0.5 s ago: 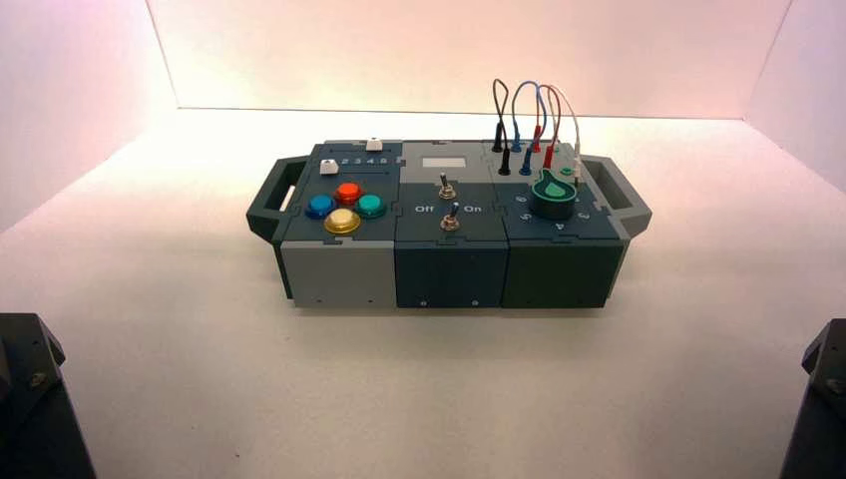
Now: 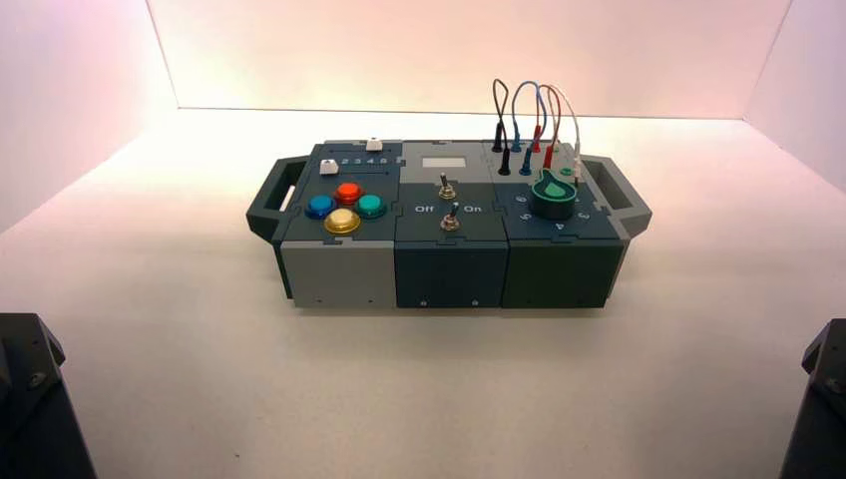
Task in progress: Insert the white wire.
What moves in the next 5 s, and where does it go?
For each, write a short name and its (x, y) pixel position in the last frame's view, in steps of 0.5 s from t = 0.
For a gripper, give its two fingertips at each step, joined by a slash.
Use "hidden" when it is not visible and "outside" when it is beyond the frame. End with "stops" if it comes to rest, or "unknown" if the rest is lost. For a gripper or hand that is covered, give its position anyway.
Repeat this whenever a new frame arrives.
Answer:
robot's right gripper: outside outside outside outside (634, 64)/(695, 50) (603, 96)/(665, 72) (579, 142)/(634, 114) (560, 142)/(614, 115) (552, 162)/(601, 134) (551, 167)/(595, 141) (567, 164)/(580, 155)

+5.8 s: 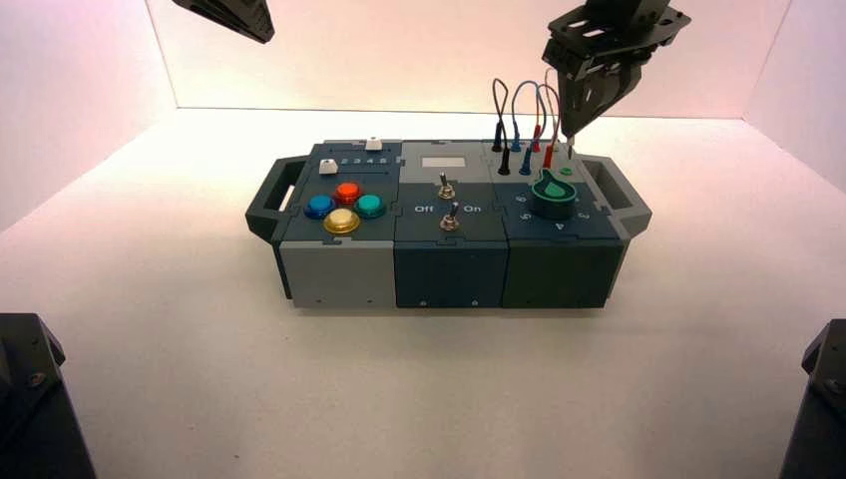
white wire: (563, 112) (560, 115) (560, 118) (560, 122) (561, 124) (562, 125) stops
robot's right gripper: (566, 129)/(566, 129) (563, 133)/(563, 133) (561, 142)/(561, 142) (560, 144)/(560, 144) (560, 151)/(560, 151) (567, 158)/(567, 158) (566, 163)/(566, 163) (564, 165)/(570, 160) (563, 161)/(591, 141) (580, 122)/(612, 103) (608, 63)/(648, 49)

